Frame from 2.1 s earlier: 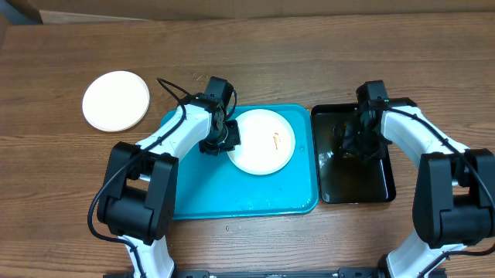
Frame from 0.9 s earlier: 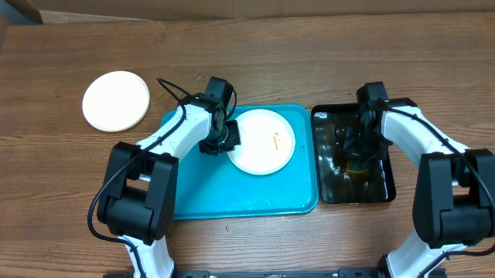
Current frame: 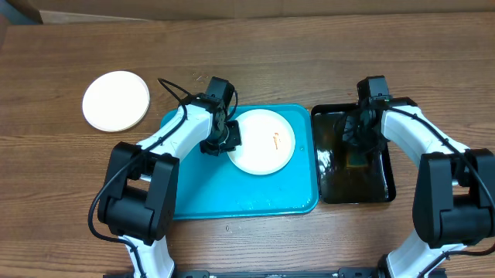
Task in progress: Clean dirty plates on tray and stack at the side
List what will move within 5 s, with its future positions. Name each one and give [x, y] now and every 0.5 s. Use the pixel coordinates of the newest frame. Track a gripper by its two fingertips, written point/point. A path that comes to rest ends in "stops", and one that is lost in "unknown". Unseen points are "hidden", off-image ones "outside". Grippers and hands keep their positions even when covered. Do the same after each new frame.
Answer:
robot's right gripper: [346, 141]/[363, 145] [339, 137]/[374, 144] [339, 137]/[374, 144] [339, 137]/[374, 144] [339, 137]/[374, 144] [339, 137]/[374, 144] [338, 140]/[372, 147] [343, 146]/[367, 150] [345, 146]/[369, 151] [356, 152]/[357, 152] [353, 148]/[353, 148]

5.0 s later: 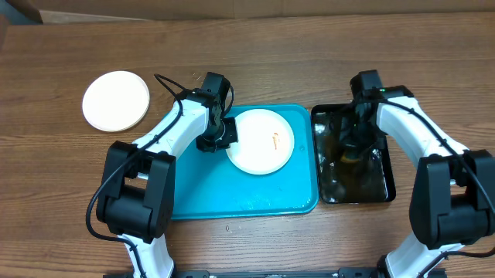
green and yellow sponge: [351, 149] [356, 144] [353, 141] [292, 126] [288, 137] [286, 141] [274, 142] [292, 126] [336, 137] [353, 142] [353, 141]
robot's right gripper: [353, 148]/[353, 148] [361, 146]/[361, 146] [353, 138]/[354, 138] [295, 121]/[296, 121] [293, 132]/[293, 132] [289, 139]/[289, 139] [260, 148]/[260, 148] [307, 123]/[307, 123] [351, 135]/[351, 135] [347, 140]/[363, 142] [337, 130]/[340, 131]

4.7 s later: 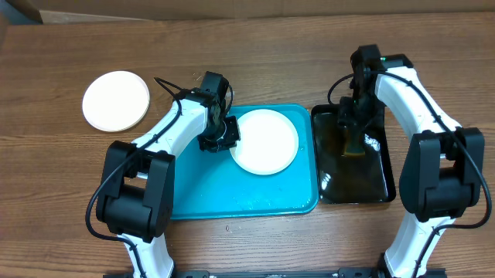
white plate: [264, 142] [264, 142] [264, 142] [262, 142] [262, 142] [261, 141] [259, 140] [256, 126] [287, 110] [320, 111] [343, 117]
robot's left gripper: [228, 147]/[235, 145] [228, 147]/[235, 146] [228, 147]/[234, 146] [228, 148]/[235, 146] [227, 147]/[234, 146] [224, 149]/[234, 147] [228, 146]/[228, 146] [221, 126]/[221, 126] [245, 100]/[246, 100] [294, 105]/[294, 105] [324, 100]/[324, 100]
robot's right gripper: [342, 130]/[359, 132] [332, 132]/[333, 132] [318, 141]/[318, 141] [318, 140]/[326, 141] [355, 117]/[369, 122] [379, 106]/[409, 125] [382, 100]/[412, 118] stops

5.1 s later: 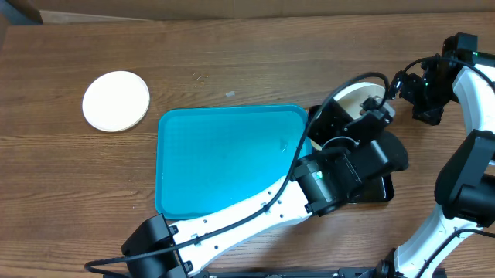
white plate: [348, 118] [335, 119] [323, 120] [199, 85] [106, 89] [109, 101] [116, 100] stops
robot's left gripper: [328, 99]/[328, 99] [330, 96]/[330, 96] [286, 98]/[286, 98] [148, 84]/[148, 84] [67, 122]/[67, 122] [75, 120]/[83, 110] [103, 109]/[118, 91] [162, 98]/[189, 85] [187, 98]/[217, 89] stops

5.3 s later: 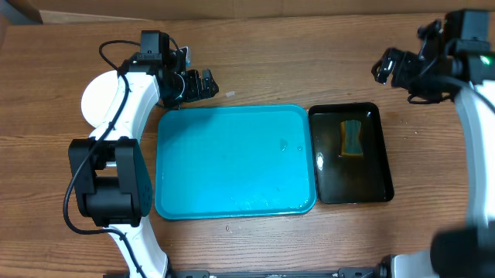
robot's left gripper: [187, 98]/[217, 89] [187, 98]/[217, 89] [187, 98]/[217, 89] [187, 98]/[217, 89] [187, 98]/[217, 89] [187, 98]/[217, 89] [187, 98]/[217, 89] [187, 98]/[217, 89] [187, 98]/[217, 89] [186, 98]/[216, 90] [147, 49]/[193, 47]
robot's right gripper: [373, 72]/[409, 84] [392, 104]/[446, 99] [430, 187]/[492, 172] [388, 153]/[440, 136] [368, 153]/[410, 144] [361, 158]/[399, 155] [361, 158]/[400, 154] [355, 161]/[396, 153] stops

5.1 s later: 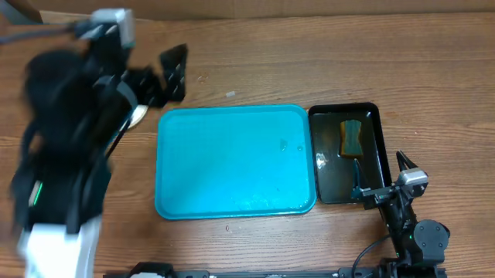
robot's left gripper: [128, 49]/[180, 51] [123, 133]/[172, 136] [100, 149]/[154, 150] [118, 152]/[164, 150] [136, 165]/[175, 161] stops

